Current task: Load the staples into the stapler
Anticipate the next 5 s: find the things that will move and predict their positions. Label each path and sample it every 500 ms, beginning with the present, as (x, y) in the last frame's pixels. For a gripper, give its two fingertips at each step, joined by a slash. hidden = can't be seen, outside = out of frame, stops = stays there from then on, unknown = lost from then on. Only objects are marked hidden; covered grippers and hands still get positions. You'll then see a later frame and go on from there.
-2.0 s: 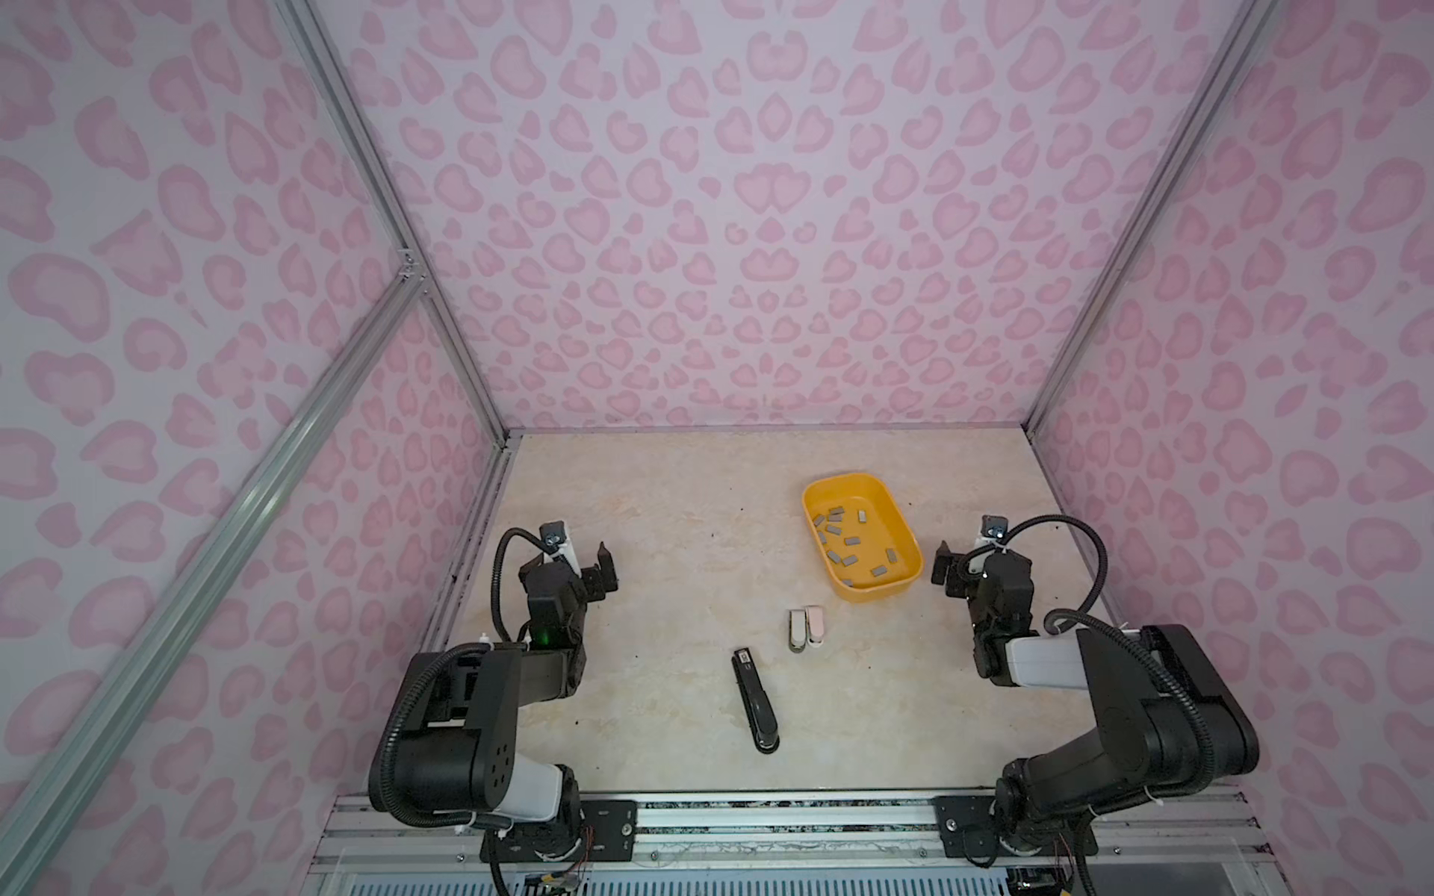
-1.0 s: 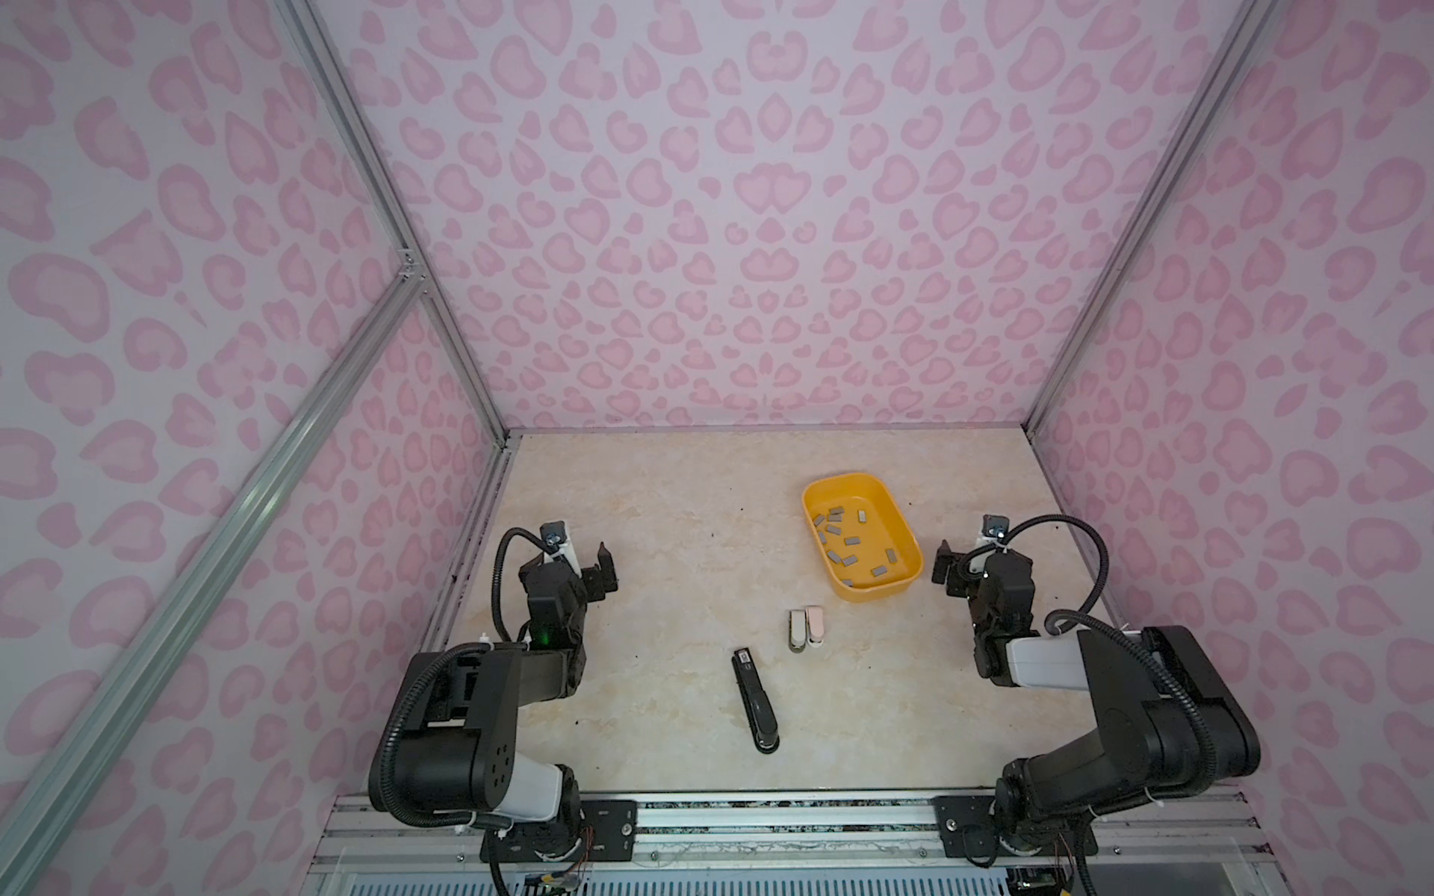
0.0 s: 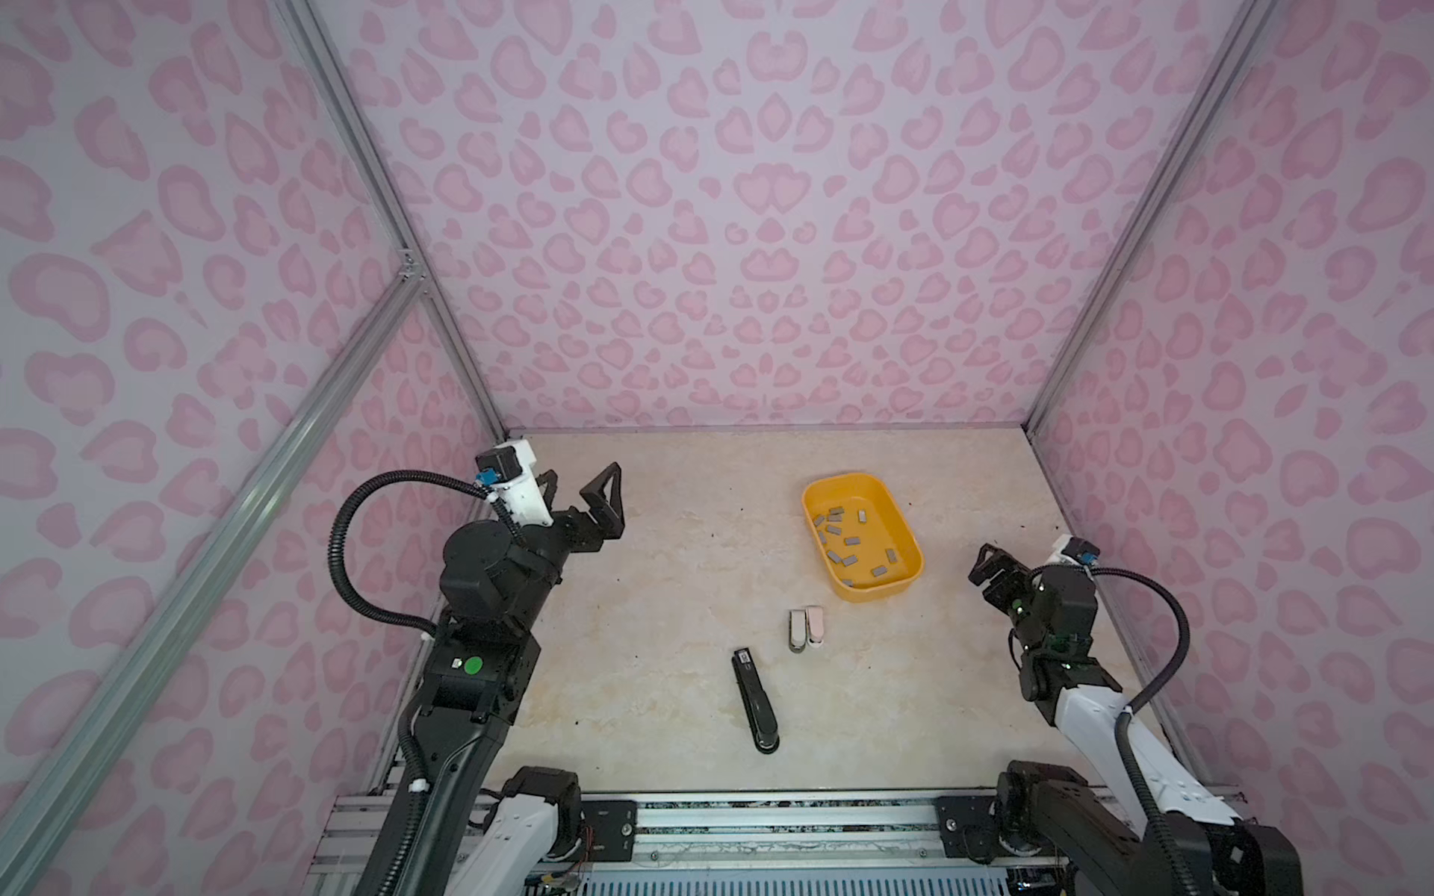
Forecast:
black stapler: (755, 699) (755, 699) (755, 699) (755, 699) (755, 699) (755, 699) (755, 699) (755, 699) (728, 629) stops
robot's left gripper: (555, 471)/(616, 465) (530, 397)/(605, 403) (697, 497)/(719, 560) (754, 641)/(723, 686) (776, 690)/(751, 712) (770, 702)/(759, 712) (780, 701)/(753, 724) (779, 698)/(765, 710) (740, 633)/(736, 651) (738, 630)/(740, 649) (747, 633)/(750, 653)
robot's right gripper: (984, 545)/(1029, 577) (964, 548)/(1005, 575) (976, 551)/(1016, 583) (968, 552)/(1008, 580) (968, 554)/(1008, 582) (967, 555)/(1008, 584) (967, 555)/(1008, 583) (967, 554)/(1008, 582) (918, 539)/(959, 549) (838, 564)/(869, 562) (808, 604)/(829, 601)

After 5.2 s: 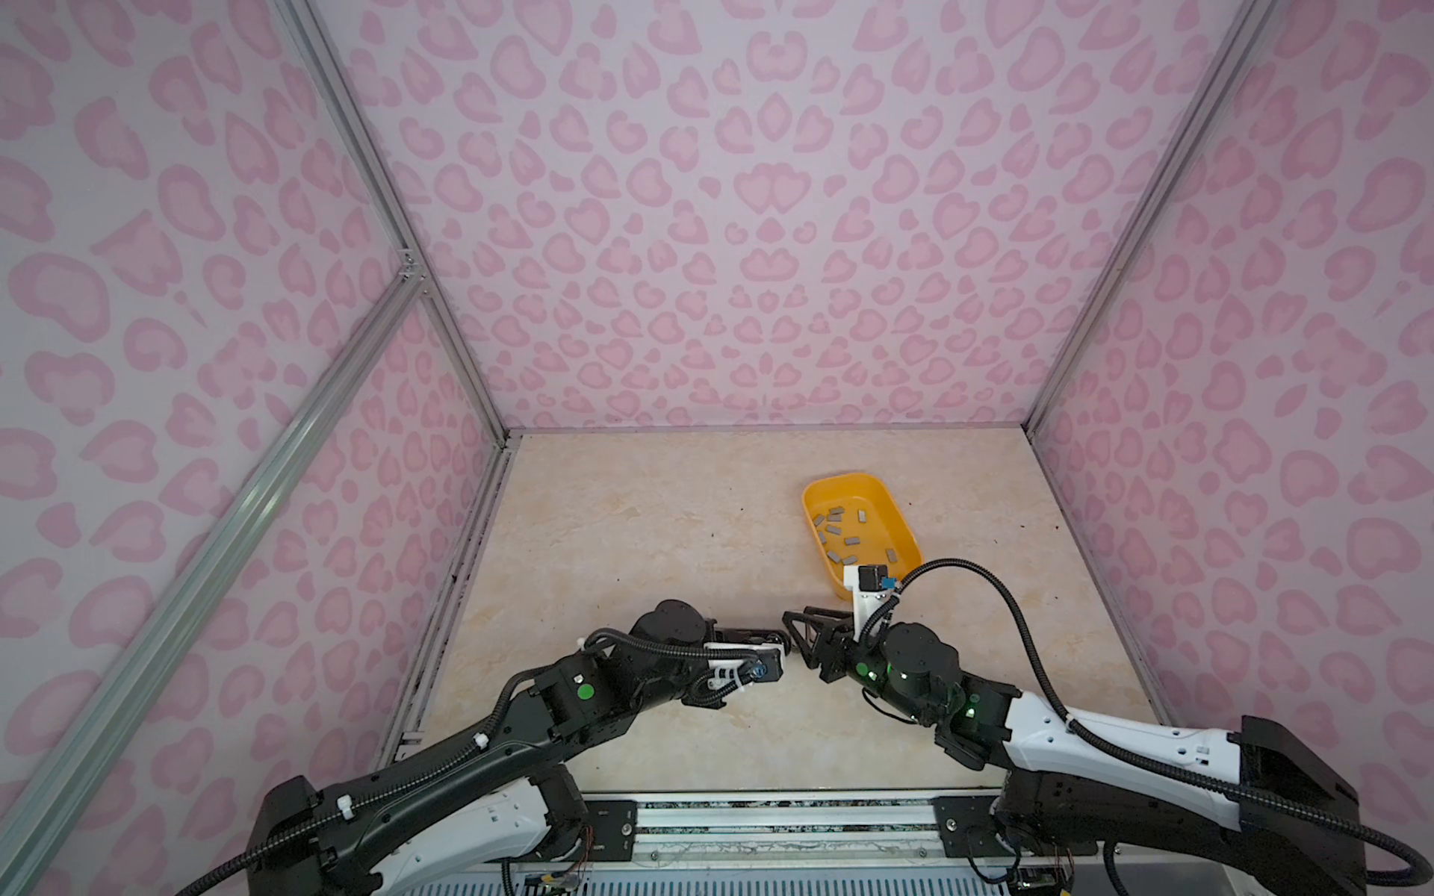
black stapler: (735, 638) (737, 636) (737, 636) (737, 636) (740, 634) (745, 630) (734, 650) (722, 679) (725, 699) (727, 705) (727, 712)
robot's left gripper: (747, 633)/(750, 653) (744, 631)/(747, 650) (747, 632)/(750, 652) (749, 631)/(752, 652) (742, 632)/(745, 653) (752, 624)/(755, 645) (740, 633)/(744, 654) (724, 668)/(729, 690) (728, 681)/(732, 703) (732, 685)/(736, 707) (724, 692)/(727, 714)
robot's right gripper: (785, 615)/(804, 611) (776, 629)/(794, 624) (769, 634)/(780, 630) (772, 630)/(774, 629) (782, 625)/(784, 625) (802, 614)/(821, 610) (869, 596)/(896, 590) (797, 624)/(821, 594) (774, 681)/(782, 646) (752, 711)/(752, 686) (752, 714)/(752, 701)

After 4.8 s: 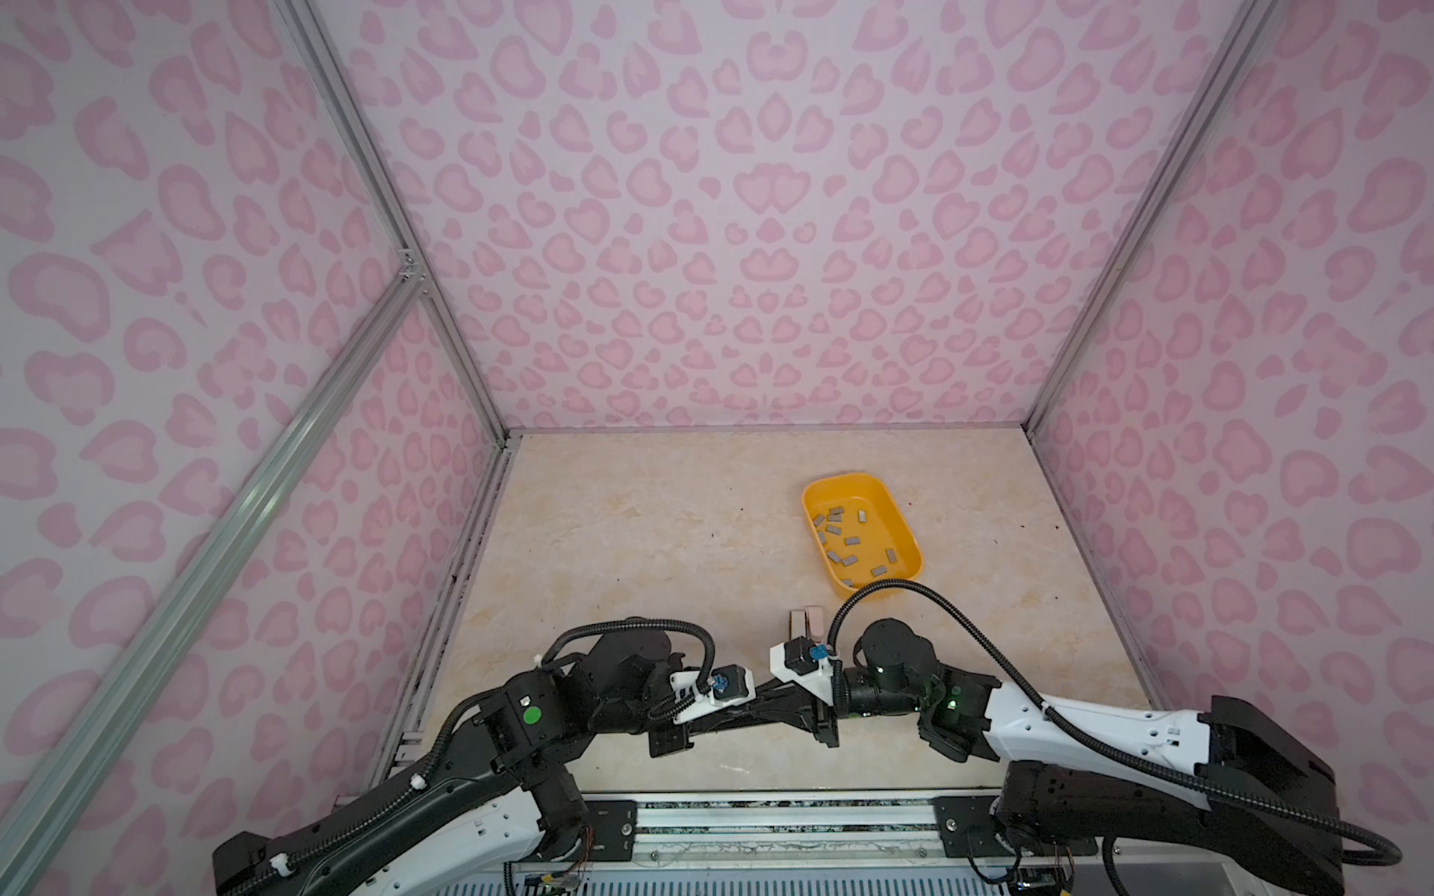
black stapler: (728, 710) (726, 715) (726, 717) (733, 715) (742, 709) (751, 703) (760, 675) (768, 628) (759, 628) (758, 632) (759, 641)
robot's left gripper: (728, 691)/(731, 713) (721, 691)/(724, 713) (722, 686)/(724, 710) (722, 685)/(725, 709) (712, 683)/(716, 708) (699, 680)/(705, 704) (676, 624)/(703, 676) (644, 561)/(693, 600) (690, 577)/(739, 594) (682, 581)/(737, 591) (700, 585)/(756, 597)
robot's right gripper: (750, 711)/(751, 698) (747, 721)/(747, 707) (744, 728)/(744, 707) (760, 716)/(760, 710) (784, 710)/(784, 702) (798, 702)/(797, 693) (804, 681)/(805, 674) (807, 654)/(810, 648) (792, 661)/(797, 656) (783, 664)/(789, 660) (779, 679)/(785, 676)

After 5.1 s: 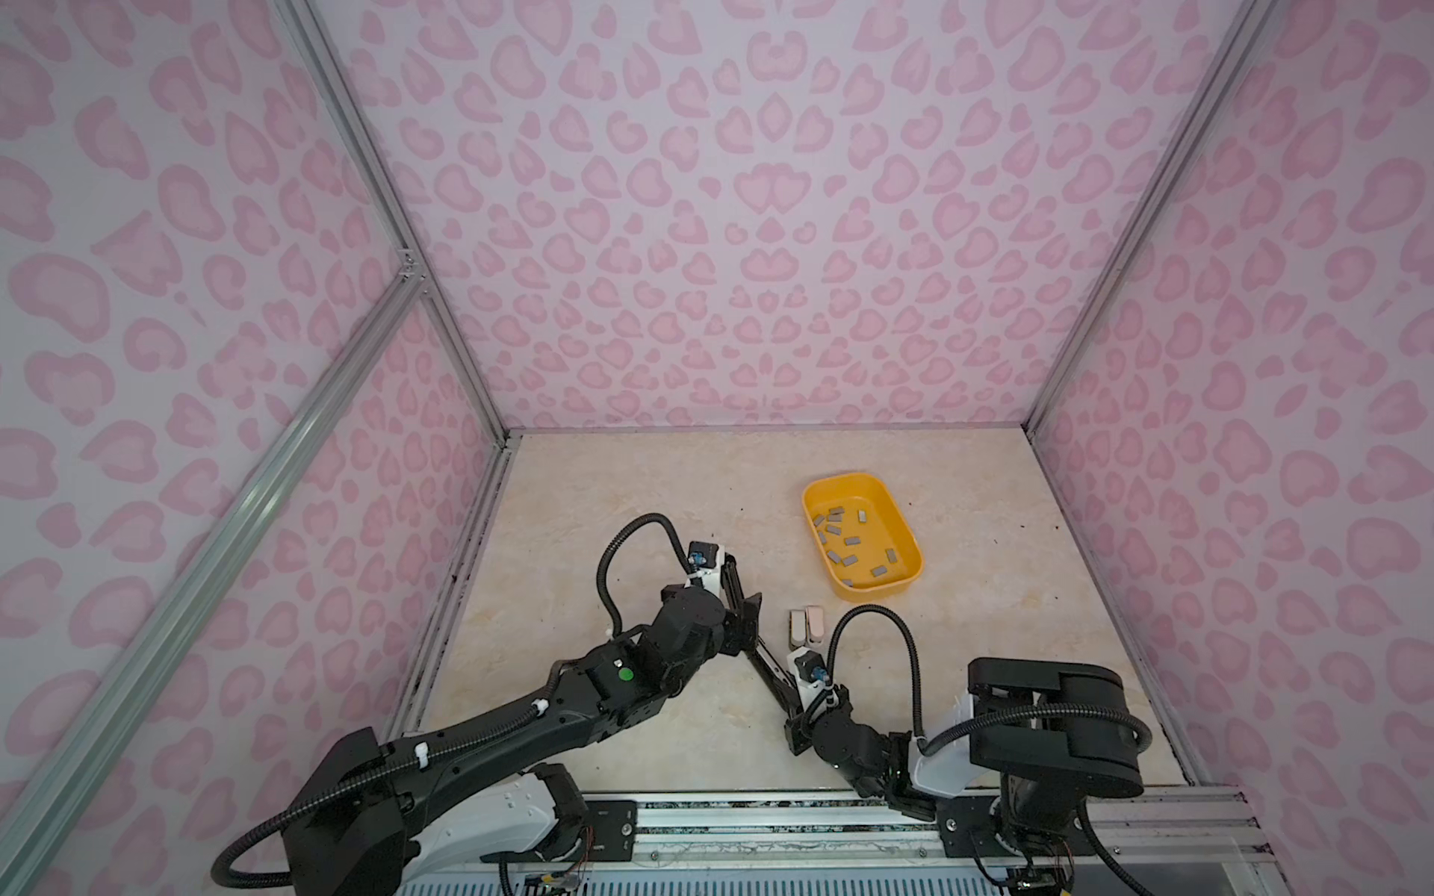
black stapler: (760, 643) (757, 641) (755, 639) (751, 636) (741, 624) stops
robot's left gripper: (704, 585)/(759, 596) (703, 588)/(752, 595) (689, 585)/(733, 587) (682, 558)/(726, 558) (609, 598)/(666, 591) (608, 614)/(664, 609) (632, 588)/(688, 591) (700, 571)/(745, 593) (772, 578)/(788, 615) (767, 521)/(805, 574) (768, 529)/(820, 552)
robot's right gripper: (778, 680)/(784, 676) (780, 681)/(786, 678) (777, 684)/(783, 681) (772, 680)/(779, 677) (752, 662)/(768, 657) (754, 647)/(795, 637) (882, 595)/(920, 592) (943, 582)/(982, 579) (885, 590)/(928, 591) (864, 627)/(894, 626) (824, 641)/(849, 636)

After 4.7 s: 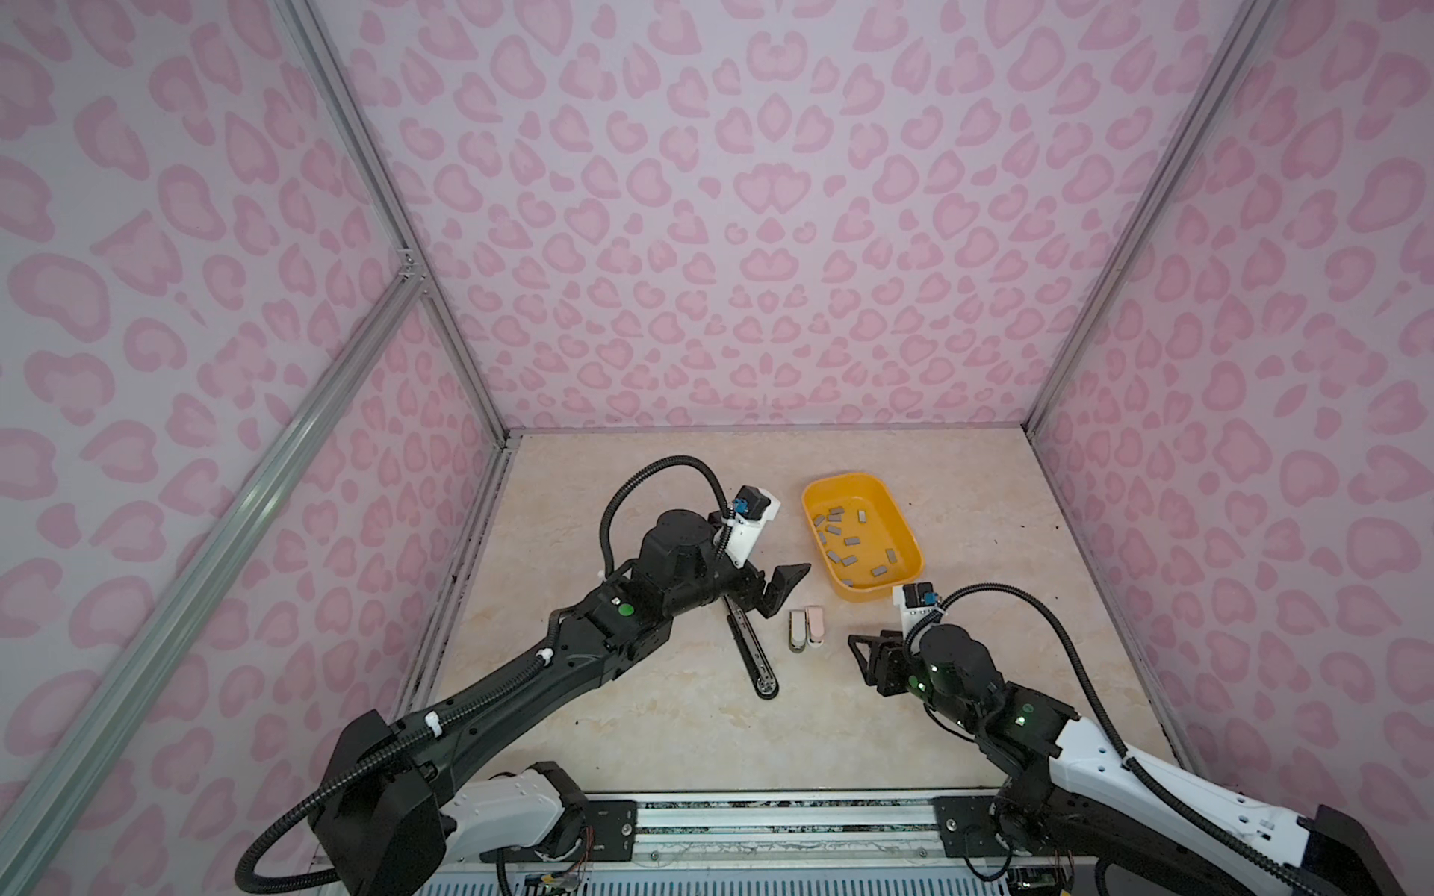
small white stapler: (795, 629) (795, 629) (795, 629) (797, 629) (799, 629) (798, 631) (796, 633) (795, 643) (794, 655) stops
robot's left gripper: (763, 524)/(808, 567) (769, 528)/(826, 544) (756, 537)/(814, 549) (725, 547)/(783, 562) (710, 545)/(768, 559) (704, 550)/(762, 569) (701, 549)/(759, 569) (683, 543)/(740, 565) (715, 552)/(758, 599) (749, 603)/(758, 653) (782, 605)/(780, 653)
robot's right gripper: (850, 638)/(879, 635) (807, 642)/(825, 637) (786, 655)/(808, 648) (786, 646)/(819, 637) (793, 646)/(837, 634) (779, 649)/(814, 637) (787, 647)/(811, 638) (795, 653)/(804, 647) (789, 670)/(797, 663) (799, 679)/(811, 667) (815, 677)/(842, 655)

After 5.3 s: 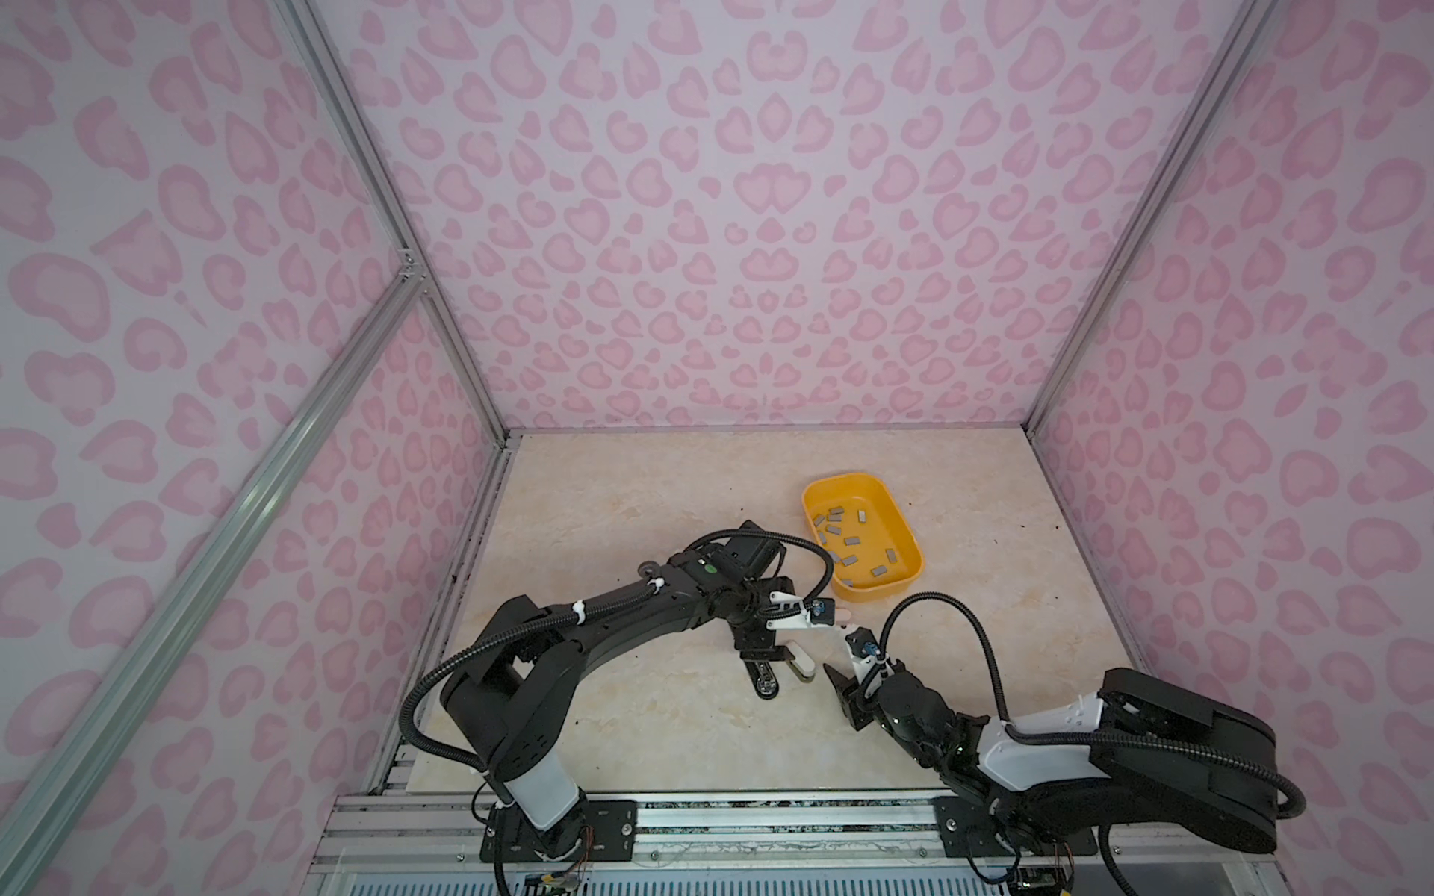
robot's left gripper: (797, 611)/(792, 658) (815, 633)/(805, 678) (810, 651)/(801, 684) (807, 662)/(804, 674) (787, 635)/(787, 649) (781, 636)/(784, 651) (787, 640)/(790, 655) stops
robot's right gripper: (826, 666)/(850, 650) (855, 648)/(877, 641) (857, 647)/(879, 640) (858, 647)/(880, 640) (846, 640)/(873, 630) (834, 643)/(858, 628) (795, 650)/(816, 635) (792, 645)/(810, 633) (806, 635)/(825, 627) (808, 632)/(828, 623) (802, 640)/(819, 633)

